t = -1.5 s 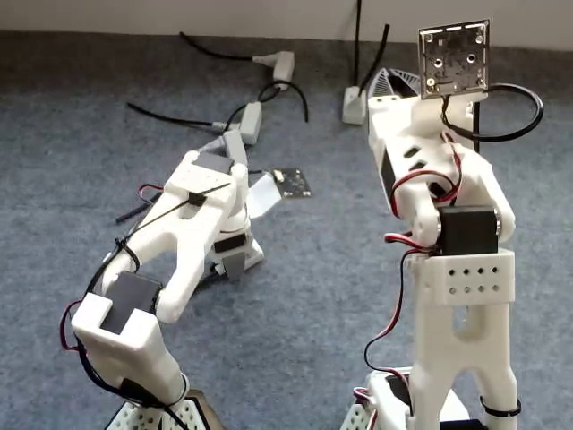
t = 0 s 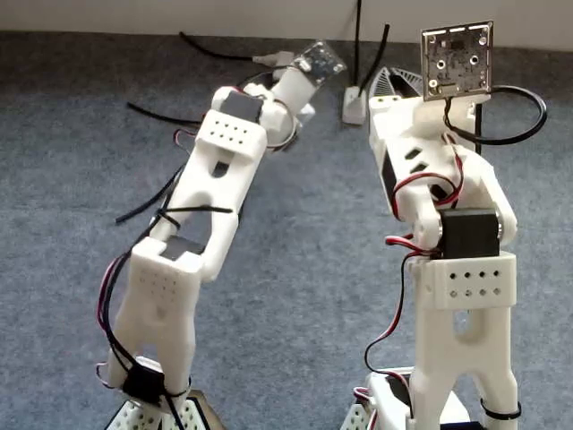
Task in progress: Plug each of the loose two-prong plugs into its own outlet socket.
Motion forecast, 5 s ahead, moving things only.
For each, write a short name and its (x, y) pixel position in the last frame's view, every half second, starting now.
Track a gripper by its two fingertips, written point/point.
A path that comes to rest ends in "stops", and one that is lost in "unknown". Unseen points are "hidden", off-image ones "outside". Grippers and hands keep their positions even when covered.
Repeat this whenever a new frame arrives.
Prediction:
white socket with plug and black cords: (296, 120) (291, 128) (287, 133) stops
left gripper: (279, 120)/(299, 133) (251, 107)/(281, 117) (214, 107)/(256, 116) (139, 155)/(209, 173) (64, 204)/(162, 230) (96, 220)/(168, 231) (131, 225)/(183, 226) (155, 229)/(195, 231) (152, 257)/(183, 258) (149, 285)/(170, 286) (136, 290)/(153, 289)
right gripper: (384, 67)/(390, 68) (384, 67)/(390, 68) (385, 69)/(392, 70) (392, 77)/(398, 77) (398, 85)/(405, 84) (402, 144)/(408, 143) (395, 196)/(400, 195) (380, 231)/(385, 231) (377, 259)/(382, 258) (374, 287)/(379, 286) (372, 296)/(377, 295)

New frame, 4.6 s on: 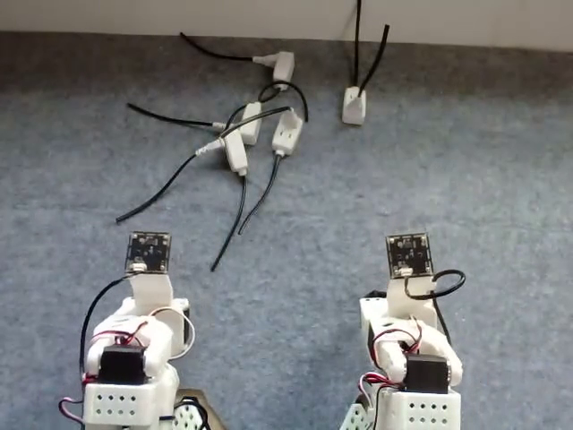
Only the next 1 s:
left gripper: (149, 291)/(167, 291) (133, 290)/(149, 288) (141, 290)/(158, 290)

